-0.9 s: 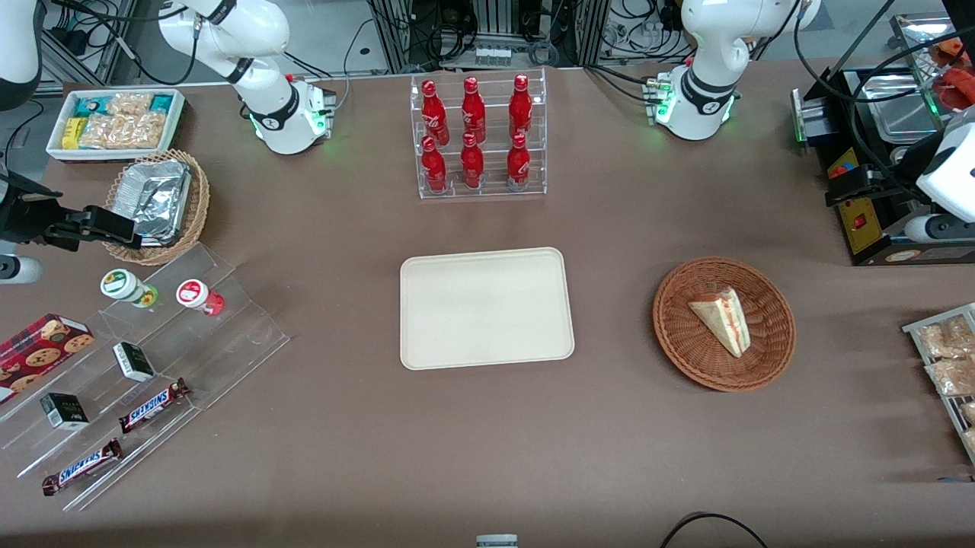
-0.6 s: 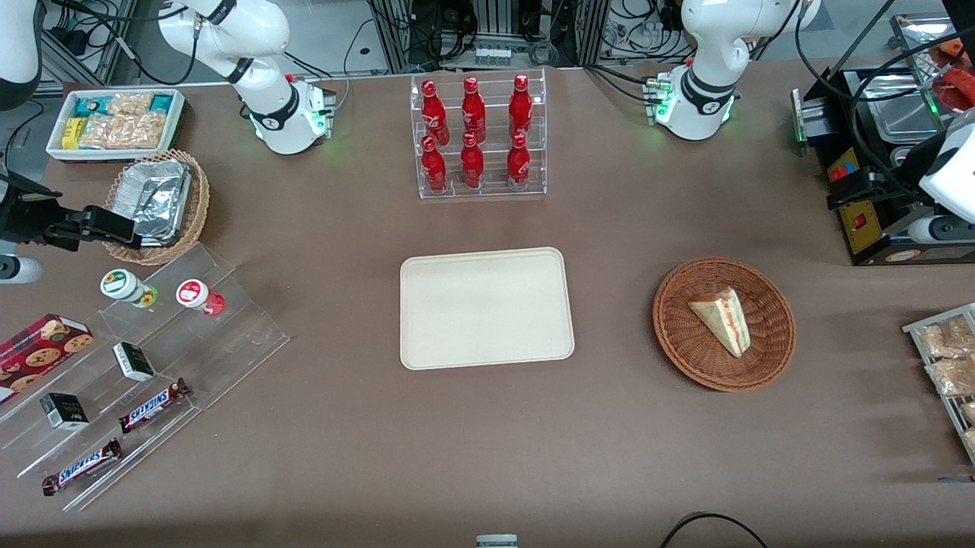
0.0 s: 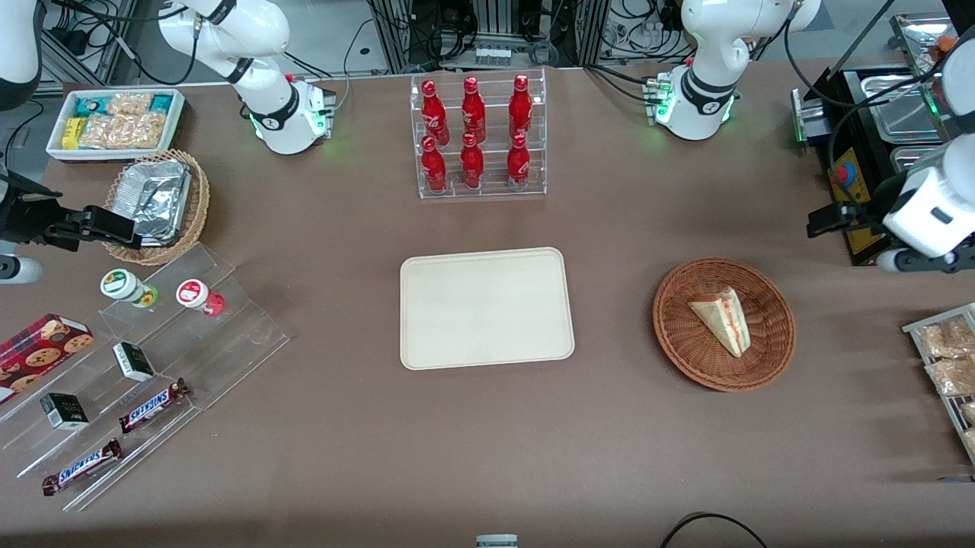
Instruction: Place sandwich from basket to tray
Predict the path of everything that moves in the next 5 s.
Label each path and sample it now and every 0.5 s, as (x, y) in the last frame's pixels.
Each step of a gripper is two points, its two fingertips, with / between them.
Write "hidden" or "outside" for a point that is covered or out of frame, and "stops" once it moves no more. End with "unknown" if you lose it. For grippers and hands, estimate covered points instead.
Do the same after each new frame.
triangular sandwich: (724, 318) (724, 318) (724, 318) (724, 318) (724, 318) (724, 318) (724, 316) (724, 310) (718, 303) (647, 291) (570, 295)
gripper: (811, 232)/(869, 229) (779, 264)/(830, 256) (757, 279)/(802, 267) (736, 295)/(774, 276) (717, 312)/(751, 291) (714, 313)/(747, 291) (708, 318)/(738, 296) (715, 307)/(728, 298) (715, 287)/(721, 284) (642, 269)/(648, 267) (565, 267)/(572, 266)

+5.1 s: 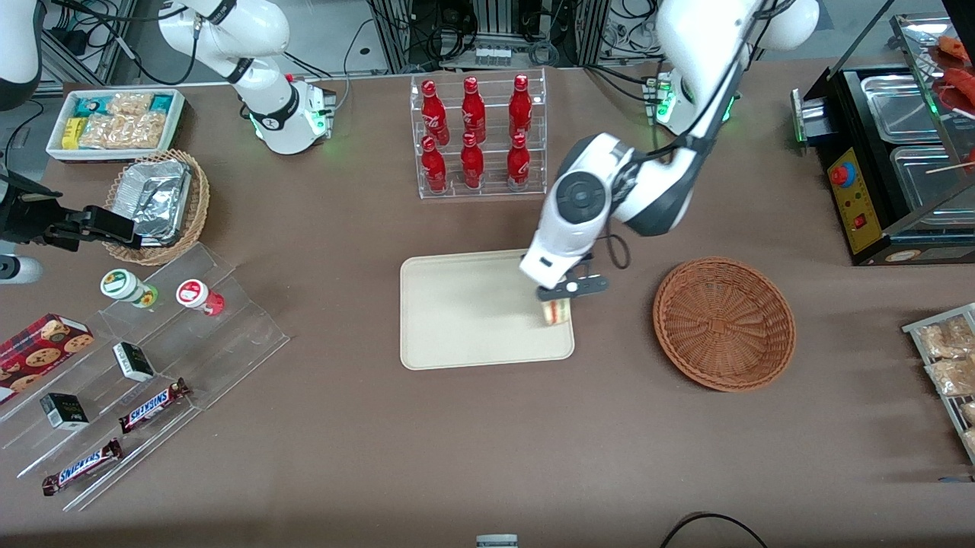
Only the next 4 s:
triangular sandwich: (553, 297) (510, 309) (490, 315) (485, 315) stops
gripper: (552, 270)/(558, 269) (501, 287)/(508, 286) (486, 296)/(492, 295) (481, 296)/(487, 295) (477, 297)/(483, 296) (465, 299)/(492, 293) (461, 284)/(505, 276) (519, 292)/(567, 285) (595, 295)/(646, 293)

